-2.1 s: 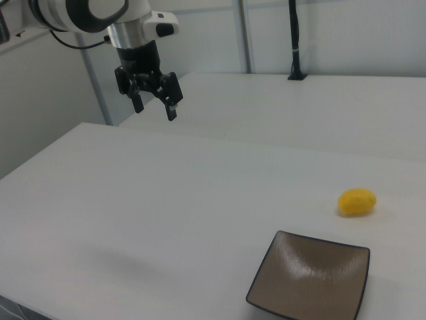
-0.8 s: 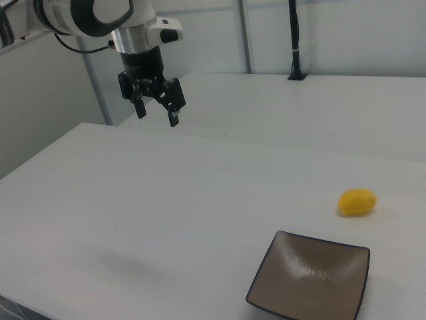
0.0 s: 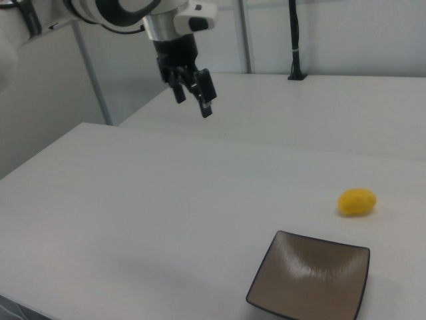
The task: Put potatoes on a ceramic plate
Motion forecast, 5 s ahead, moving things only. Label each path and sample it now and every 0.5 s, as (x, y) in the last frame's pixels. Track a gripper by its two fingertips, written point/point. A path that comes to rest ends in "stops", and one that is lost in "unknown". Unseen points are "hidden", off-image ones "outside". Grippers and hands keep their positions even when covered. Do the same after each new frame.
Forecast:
yellow potato: (357, 201) (357, 201) (357, 201) (357, 201) (357, 201) (357, 201) (357, 202) (358, 203) (359, 204) (356, 190) (352, 171)
gripper: (207, 115)/(183, 103) (255, 115)/(239, 97) (304, 129)/(292, 106) (337, 151)/(329, 125) (346, 172)/(338, 145) (356, 192)/(348, 164) (361, 203)/(353, 176) (363, 212)/(354, 185) (364, 214)/(355, 193) (364, 211)/(356, 195) (360, 185)/(351, 169)

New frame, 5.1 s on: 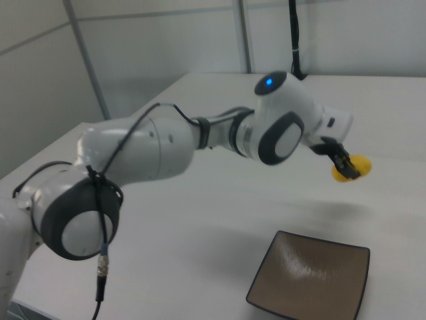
yellow potato: (351, 168) (300, 159) (249, 150) (244, 170) (279, 215) (303, 251) (309, 273) (312, 282) stops
gripper: (357, 177)/(348, 161) (303, 136)/(293, 122) (244, 136)/(226, 128) (260, 175)/(233, 171) (296, 216)/(268, 212) (326, 260)/(298, 255) (330, 276)/(293, 268) (300, 207)/(264, 198) (202, 131)/(170, 123) (151, 126)/(123, 117) (156, 139)/(126, 136)

